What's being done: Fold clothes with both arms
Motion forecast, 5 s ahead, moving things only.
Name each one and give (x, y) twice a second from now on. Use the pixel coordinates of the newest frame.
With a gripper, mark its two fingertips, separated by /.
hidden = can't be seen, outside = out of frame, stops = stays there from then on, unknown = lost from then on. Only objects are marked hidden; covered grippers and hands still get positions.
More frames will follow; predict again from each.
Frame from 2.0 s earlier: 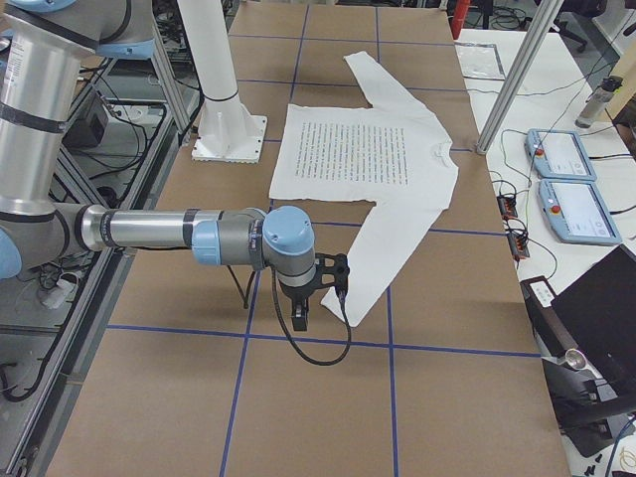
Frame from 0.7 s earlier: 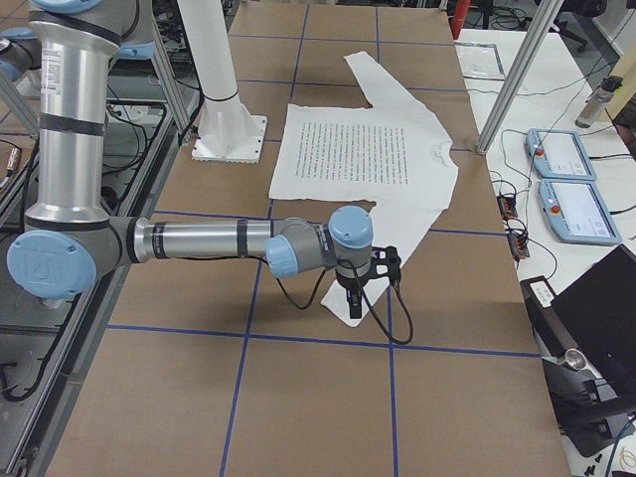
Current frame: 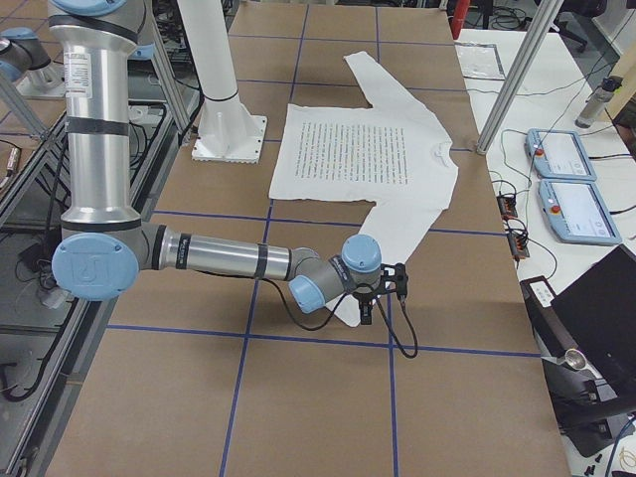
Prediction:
white long-sleeved shirt with printed text: (374, 168) (374, 168) (374, 168) (374, 168) (374, 168) (374, 167) (374, 164) (374, 161) (373, 155) (372, 151) (371, 150)
robot's right gripper: (365, 293)/(365, 321) (358, 302)/(359, 328) (355, 307)/(355, 331) (354, 310)/(354, 330) (356, 313)/(356, 319) (363, 298)/(363, 299) (375, 257)/(375, 258) (395, 195)/(395, 195) (404, 139)/(404, 139) (412, 101)/(412, 101) (405, 101)/(405, 102)

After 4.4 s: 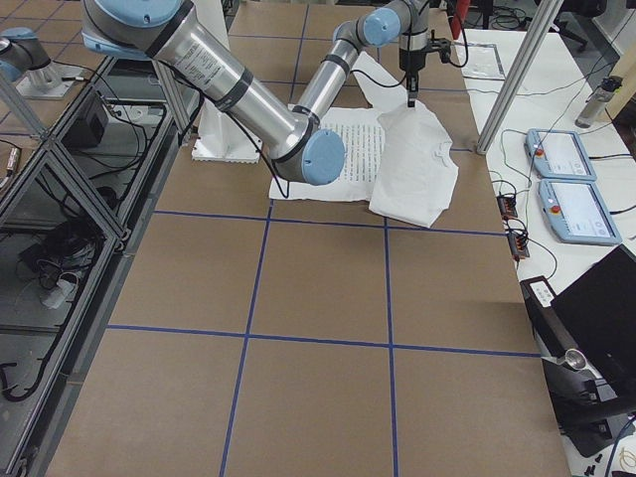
robot's left gripper: outside outside outside outside outside outside (381, 2)/(375, 10) (364, 23)/(359, 31) (355, 39)/(350, 47) (352, 47)/(347, 56) (351, 53)/(345, 61)
robot's right gripper: (411, 109)/(411, 109) (407, 99)/(407, 100) (401, 102)/(402, 103) (404, 93)/(404, 97) (404, 85)/(406, 98) (414, 83)/(418, 97) (419, 97)/(423, 114) (415, 136)/(422, 154) (407, 174)/(416, 195) (393, 190)/(403, 213) (391, 192)/(401, 215)

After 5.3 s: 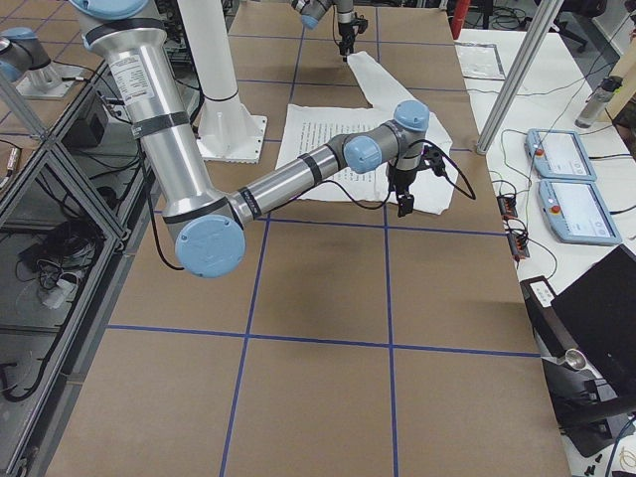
robot's left gripper: (351, 55)/(345, 63) (348, 59)/(346, 62) (348, 60)/(347, 61) (349, 58)/(349, 58) (366, 49)/(366, 49) (388, 44)/(388, 44) (403, 41)/(403, 41) (401, 70)/(401, 71) (384, 112)/(384, 112) (369, 135)/(369, 136) (365, 127)/(363, 135)
robot's right gripper: (391, 192)/(401, 215) (391, 192)/(401, 215) (392, 192)/(401, 215) (391, 193)/(401, 216) (386, 215)/(397, 240) (376, 244)/(391, 272) (367, 259)/(382, 289) (365, 262)/(379, 292) (364, 263)/(378, 294) (364, 264)/(377, 295) (366, 256)/(380, 285)

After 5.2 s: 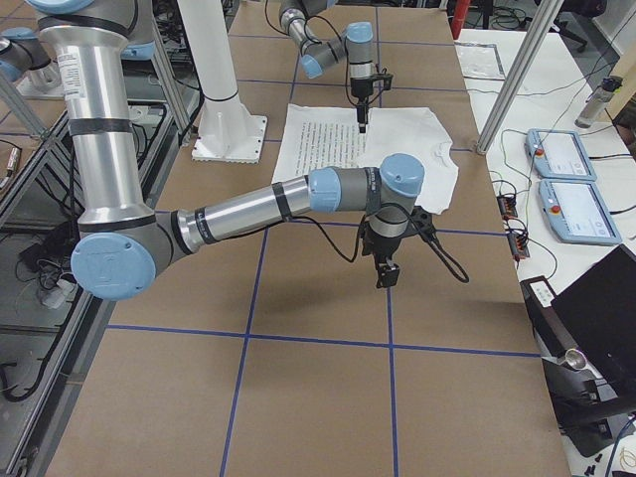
robot's left gripper: (368, 117)/(364, 125) (382, 83)/(375, 92) (396, 59)/(386, 67) (401, 44)/(390, 52) stops
robot's right gripper: (372, 242)/(385, 271) (379, 191)/(387, 214) (370, 155)/(377, 172) (375, 139)/(381, 152) (378, 139)/(382, 150) (375, 143)/(378, 151) (375, 145)/(378, 153) stops

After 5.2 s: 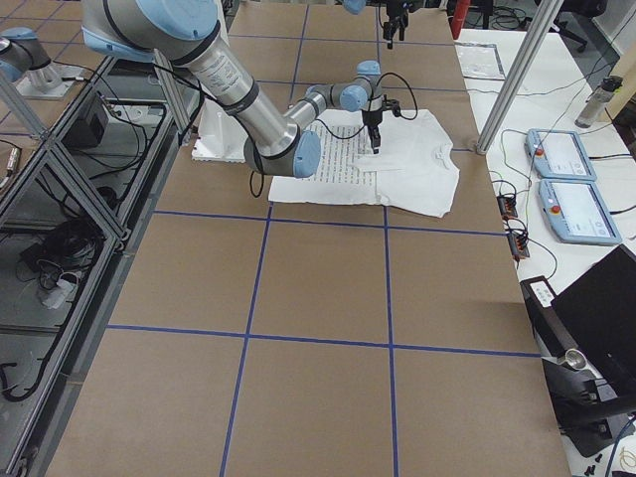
robot's left gripper: (401, 43)/(390, 50) (400, 43)/(389, 51) (400, 43)/(389, 51) (400, 43)/(389, 51) (400, 44)/(389, 51) (400, 44)/(389, 51) (400, 44)/(389, 51) (395, 43)/(386, 50) (368, 46)/(362, 52) (340, 64)/(336, 68) (314, 87)/(312, 91)
robot's right gripper: (374, 148)/(376, 153) (373, 152)/(375, 157) (374, 152)/(376, 156) (376, 153)/(376, 153) (381, 162)/(381, 163) (388, 177)/(388, 177) (388, 181)/(389, 183) (382, 166)/(388, 178) (349, 156)/(351, 174) (313, 154)/(311, 174) (297, 163)/(293, 185)

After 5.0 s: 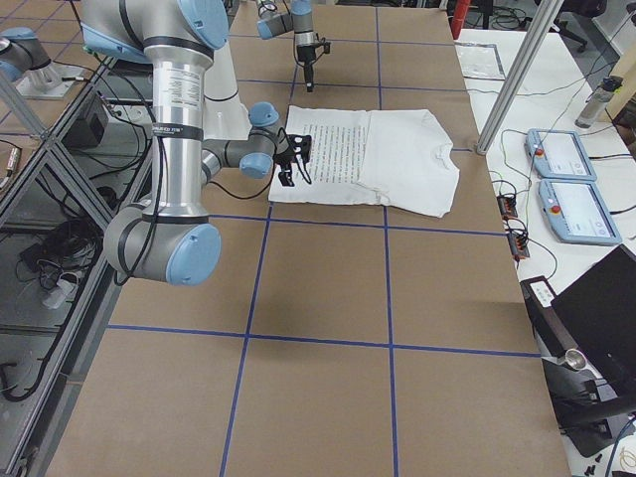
robot's left gripper: (313, 88)/(311, 92) (302, 101)/(300, 105) (295, 104)/(293, 108) (293, 107)/(291, 111) (292, 109)/(291, 112) (293, 111)/(292, 112) (294, 111)/(294, 111) (294, 109)/(294, 109) stops
robot's right gripper: (296, 164)/(293, 185) (296, 164)/(292, 186) (295, 164)/(292, 186) (295, 164)/(292, 186) (295, 164)/(292, 186) (294, 164)/(291, 186) (293, 165)/(289, 187) (287, 172)/(283, 194) (282, 176)/(276, 197) (278, 183)/(273, 199) (274, 187)/(269, 202)

